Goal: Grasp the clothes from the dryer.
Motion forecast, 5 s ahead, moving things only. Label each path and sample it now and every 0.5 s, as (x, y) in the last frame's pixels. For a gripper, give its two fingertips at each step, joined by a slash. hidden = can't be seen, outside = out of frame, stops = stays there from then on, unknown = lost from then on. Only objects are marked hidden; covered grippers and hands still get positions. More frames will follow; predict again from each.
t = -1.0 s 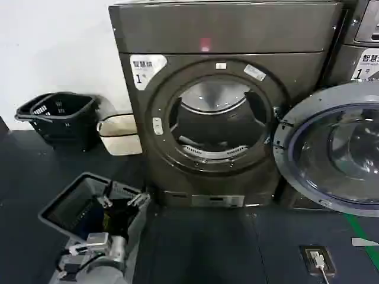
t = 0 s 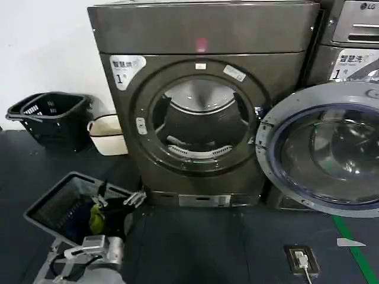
white cloth: (190, 146) (179, 146) (169, 146) (160, 146) (159, 147) (158, 154) (157, 163) (156, 173) stops
robot gripper: (106, 180)/(141, 177) (107, 180)/(142, 177) (109, 179)/(142, 176) (110, 176)/(144, 174) (114, 172)/(147, 174) (113, 170)/(146, 172) (111, 169)/(144, 169) (108, 167)/(142, 167) (118, 153)/(149, 154) (128, 153)/(156, 155) (137, 165)/(163, 165)

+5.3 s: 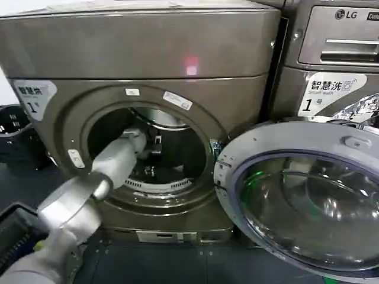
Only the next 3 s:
white cloth: (156, 175) (162, 172) (169, 169) (166, 150) (161, 127) (154, 131) (150, 133)
robot gripper: (143, 172)/(166, 172) (149, 170)/(164, 169) (155, 167)/(162, 167) (154, 146)/(159, 146) (152, 121)/(156, 121) (145, 124)/(149, 124) (142, 125)/(146, 126)

